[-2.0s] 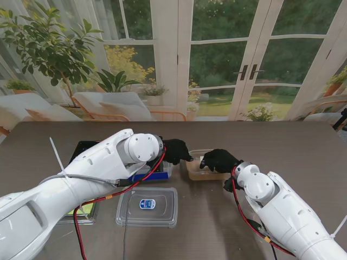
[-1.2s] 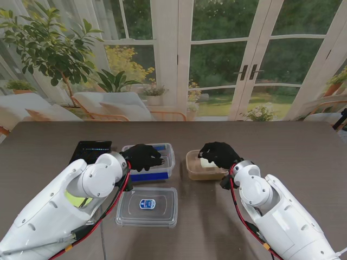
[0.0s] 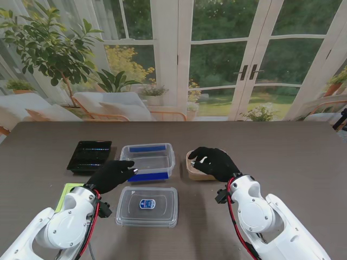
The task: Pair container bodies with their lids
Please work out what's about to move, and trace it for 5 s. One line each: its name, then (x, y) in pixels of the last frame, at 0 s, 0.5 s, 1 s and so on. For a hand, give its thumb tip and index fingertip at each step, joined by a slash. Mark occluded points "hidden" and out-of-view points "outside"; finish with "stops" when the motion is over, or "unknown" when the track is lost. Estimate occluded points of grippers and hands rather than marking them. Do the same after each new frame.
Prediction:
left robot hand: (137, 171)/(134, 162) (122, 170)/(119, 161) (107, 170)/(105, 160) (93, 170)/(91, 158) (95, 170)/(95, 160) (96, 170)/(98, 161) (97, 170)/(99, 162) (99, 169)/(100, 162) stops
right robot hand: (192, 163)/(189, 158) (191, 164)/(187, 159) (190, 166)/(186, 160) (188, 167)/(184, 162) (188, 167)/(184, 162) stops

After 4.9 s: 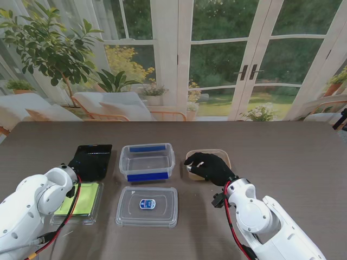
left robot hand: (99, 171)/(100, 164) (100, 171)/(101, 164) (101, 171)/(103, 164) (102, 172)/(103, 165) (105, 172)/(106, 165) (107, 172)/(107, 165) (106, 173)/(106, 166) (95, 177)/(93, 169) (73, 184)/(70, 174) (56, 195)/(53, 188) (50, 205)/(47, 199)
right robot hand: (188, 167)/(184, 164) (187, 168)/(184, 165) (187, 168)/(183, 165) (187, 168)/(183, 165) (187, 168)/(183, 165) (187, 168)/(183, 165) (186, 168)/(182, 166) (175, 173)/(171, 169) (151, 182)/(148, 177) (120, 195)/(115, 188) (113, 204)/(109, 199)

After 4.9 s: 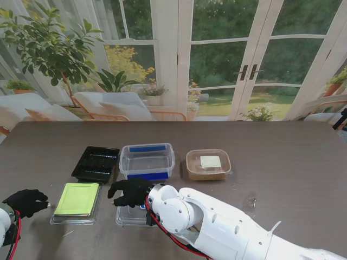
left robot hand: (50, 205)/(47, 198) (51, 209)/(47, 205) (52, 207)/(47, 204) (53, 204)/(48, 203) (56, 205)/(52, 204) (60, 208)/(56, 206) (60, 209)/(57, 207) (60, 210)/(57, 207) (59, 212)/(56, 208) (60, 209)/(57, 205) (61, 205)/(57, 202)
right robot hand: (113, 203)/(109, 197) (110, 210)/(108, 206) (105, 210)/(105, 205) (100, 210)/(102, 205) (97, 212)/(99, 207) (92, 218)/(94, 213) (88, 222)/(91, 215) (86, 221)/(90, 213) (86, 220)/(91, 212) (84, 215)/(89, 207) (80, 208)/(86, 200)

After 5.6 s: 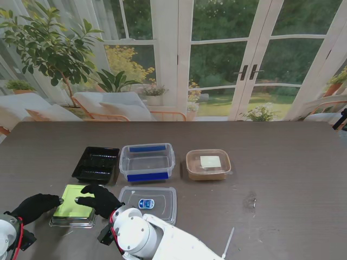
clear lid with green label: (77, 205) (77, 207) (76, 208) (76, 209) (76, 202) (78, 189) (83, 176) (87, 167) (92, 161) (94, 159) (95, 161)
left robot hand: (62, 200)/(58, 197) (66, 202)/(59, 198) (68, 204)/(61, 199) (69, 206)/(63, 200) (68, 202)/(63, 196) (71, 188)/(67, 183) (76, 174)/(73, 170) (80, 163)/(76, 161) (84, 155)/(80, 154) (87, 152)/(82, 151) (88, 152)/(83, 152)
right robot hand: (76, 200)/(82, 192) (76, 203)/(82, 196) (77, 206)/(81, 200) (76, 206)/(79, 200) (75, 200)/(78, 193) (78, 185)/(82, 180) (82, 168)/(86, 165) (85, 159)/(90, 156) (88, 150)/(93, 148) (89, 146)/(94, 145) (91, 148)/(95, 147)

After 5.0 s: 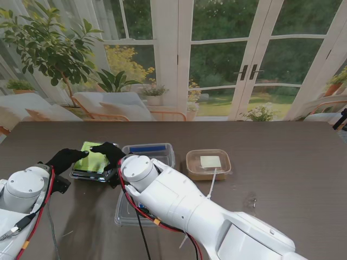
clear lid with green label: (95, 161) (96, 161) (97, 160) (100, 158) (102, 155) (105, 155) (104, 156) (102, 157) (99, 158) stops
left robot hand: (88, 152)/(83, 152) (89, 152)/(84, 151) (89, 152)/(85, 151) (87, 154)/(85, 152) (84, 153)/(81, 151) (90, 159)/(88, 149) (95, 166)/(93, 156) (90, 171)/(91, 162) (85, 173)/(86, 163) (83, 173)/(84, 164) (89, 172)/(89, 164)
right robot hand: (91, 148)/(95, 147) (92, 147)/(96, 146) (93, 145)/(98, 144) (93, 145)/(98, 145) (92, 147)/(96, 146) (98, 141)/(102, 141) (114, 137)/(118, 138) (124, 135)/(128, 136) (125, 137)/(129, 138) stops

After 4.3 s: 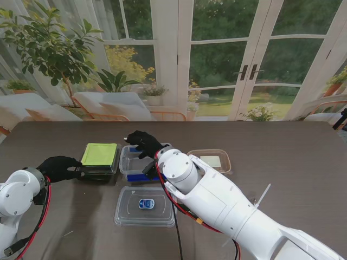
left robot hand: (81, 173)/(82, 164) (87, 172)/(87, 164) (92, 171)/(93, 163) (97, 171)/(98, 163) (97, 168)/(96, 159) (90, 155)/(87, 147) (89, 149)/(87, 148) (94, 150)/(91, 151) (97, 152)/(94, 153) stops
right robot hand: (125, 139)/(128, 140) (126, 138)/(129, 139) (127, 138)/(130, 139) (128, 137)/(131, 138) (124, 138)/(127, 139) (114, 144)/(116, 142) (110, 149)/(112, 146) (111, 150)/(114, 147) (115, 149)/(118, 145) (116, 149)/(119, 146) (115, 155)/(118, 151)

